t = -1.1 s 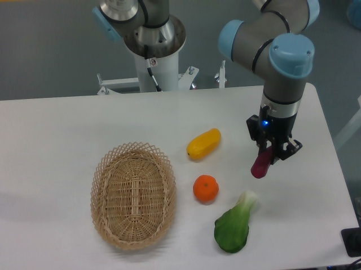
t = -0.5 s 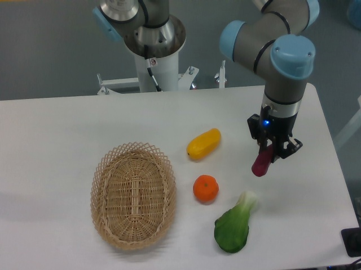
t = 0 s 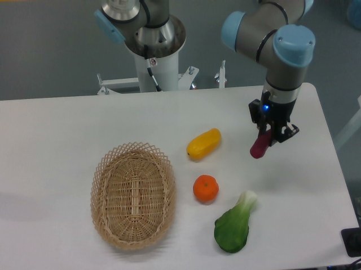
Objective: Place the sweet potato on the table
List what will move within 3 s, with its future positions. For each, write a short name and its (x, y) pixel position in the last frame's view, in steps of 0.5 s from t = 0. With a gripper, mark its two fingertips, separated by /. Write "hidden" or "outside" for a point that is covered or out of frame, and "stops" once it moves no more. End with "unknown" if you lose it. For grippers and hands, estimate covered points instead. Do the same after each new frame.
purple sweet potato: (261, 143) (270, 144) (269, 150) (265, 154) (267, 157) stops
gripper: (271, 143)/(261, 135) (282, 142)/(274, 133) (281, 154)/(272, 146) (272, 155)/(264, 147) (277, 158)/(263, 143) (295, 161)/(272, 142) (315, 162)/(286, 144)

